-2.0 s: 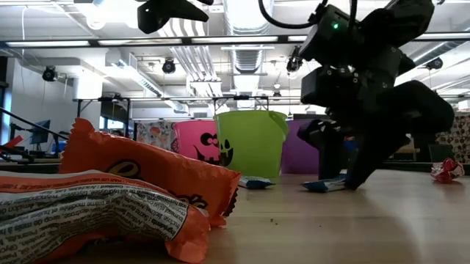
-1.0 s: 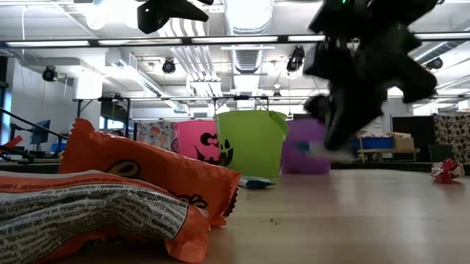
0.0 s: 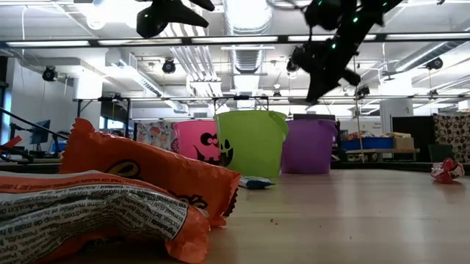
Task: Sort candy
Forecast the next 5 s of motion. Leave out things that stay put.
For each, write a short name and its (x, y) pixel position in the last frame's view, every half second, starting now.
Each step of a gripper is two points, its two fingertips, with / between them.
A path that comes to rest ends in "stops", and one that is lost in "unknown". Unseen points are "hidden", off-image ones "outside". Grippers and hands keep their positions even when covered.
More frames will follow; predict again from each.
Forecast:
red candy bar: hidden hidden hidden hidden hidden hidden (206, 70) (214, 85) (205, 103) hidden hidden
robot's left gripper: (206, 24)/(211, 12) (144, 75)/(152, 68) (145, 84)/(152, 80) (119, 125)/(134, 123) (102, 166)/(120, 167) (113, 171)/(115, 171) (162, 102)/(163, 102) (214, 87)/(214, 87) (202, 103)/(205, 102) (207, 90)/(212, 84) (226, 51)/(231, 42)
robot's right gripper: (309, 101)/(309, 101) (303, 108)/(304, 108) (304, 109)/(311, 109) (295, 96)/(305, 98) (295, 95)/(304, 97) (296, 96)/(303, 97) (293, 84)/(300, 84) (284, 71)/(292, 72) (284, 70)/(292, 72) (297, 79)/(306, 84) (340, 91)/(353, 96)

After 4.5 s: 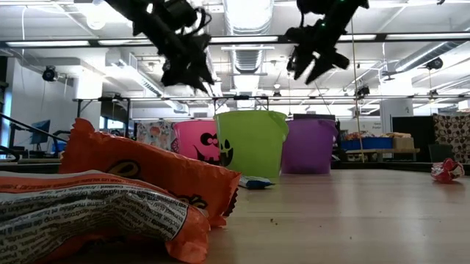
red candy bar: (446, 171) (446, 171) (446, 171) (446, 171) (437, 173) (387, 129) (322, 41) (295, 2) (289, 4) (272, 26) (218, 88)
robot's left gripper: (207, 90)/(212, 84) (226, 51)/(231, 42) (228, 35)/(233, 24) (227, 29)/(233, 16) (229, 33)/(235, 21) (229, 25)/(234, 10) outside outside outside (269, 19)/(270, 17) (211, 87)/(212, 86)
robot's right gripper: (297, 79)/(306, 84) (340, 91)/(353, 96) (413, 119)/(429, 120) (436, 161)/(454, 161) (446, 171)/(447, 171) (392, 122)/(392, 122) (309, 12)/(309, 12) outside (292, 0)/(292, 1) (286, 12)/(288, 18) (286, 32)/(292, 37)

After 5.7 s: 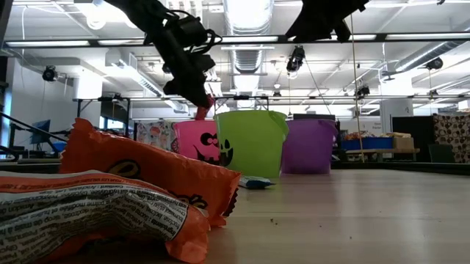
robot's left gripper: (204, 107)/(205, 107) (200, 110)/(205, 107) (173, 87)/(180, 77) (99, 66)/(113, 54) outside outside outside outside (111, 67)/(112, 66) (152, 62)/(152, 62) outside
robot's right gripper: (287, 37)/(293, 41) (288, 38)/(294, 42) (290, 42)/(295, 45) (292, 47)/(296, 49) (290, 46)/(294, 48) (289, 45)/(292, 48) (289, 45)/(292, 48) (290, 46)/(292, 48) (280, 23)/(282, 28) outside/(276, 6) outside

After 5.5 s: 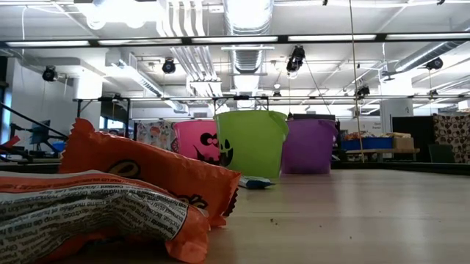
red candy bar: hidden hidden hidden hidden hidden hidden hidden hidden hidden (123, 61) (166, 85)
robot's left gripper: outside outside outside (147, 31)/(153, 23) (110, 40)/(116, 33) outside outside outside outside (136, 58)/(137, 57) (194, 54)/(194, 53)
robot's right gripper: outside outside outside (258, 72)/(258, 73) (256, 83)/(262, 89) (264, 55)/(273, 67) (264, 53)/(274, 65) (264, 53)/(273, 65) (264, 54)/(273, 66) (268, 40)/(276, 53) (268, 41)/(276, 54)

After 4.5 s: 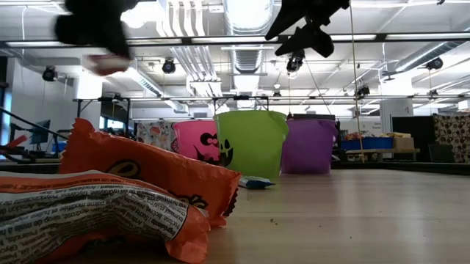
red candy bar: (107, 64) (163, 84) (200, 106) (199, 111) hidden hidden hidden hidden hidden hidden hidden
robot's left gripper: (126, 62)/(126, 62) (193, 48)/(193, 48) (203, 97)/(203, 97) (202, 104)/(203, 104) (200, 106)/(204, 105) (203, 71)/(207, 68) (210, 39)/(213, 33) (209, 35)/(212, 28) stops
robot's right gripper: (268, 40)/(276, 54) (268, 41)/(276, 54) (269, 44)/(278, 56) (272, 41)/(282, 54) (272, 40)/(282, 53) (305, 40)/(319, 58) outside outside outside outside (386, 31)/(387, 32)

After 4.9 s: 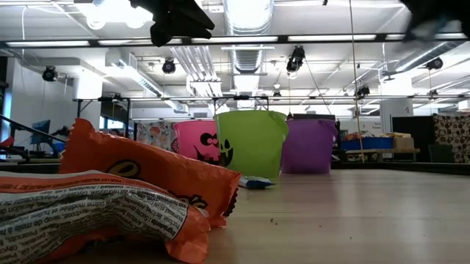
blue and white candy bar: (423, 31) (346, 11) (321, 43) (308, 91) hidden hidden hidden hidden hidden hidden hidden
robot's left gripper: (210, 35)/(212, 28) (209, 35)/(212, 28) (209, 28)/(213, 20) (182, 56)/(187, 48) (156, 40)/(158, 28) (86, 76)/(75, 56) (115, 133)/(97, 124) (101, 178)/(78, 169) (95, 204)/(80, 200) (73, 190)/(72, 189) (111, 100)/(110, 100)
robot's right gripper: (406, 42)/(408, 43) (338, 4)/(339, 6) (315, 39)/(316, 40) (301, 87)/(305, 88) (297, 85)/(305, 87) (295, 78)/(304, 82) (293, 78)/(302, 82) (294, 78)/(302, 82) (295, 79)/(303, 83) (295, 79)/(303, 83) (294, 71)/(302, 77)

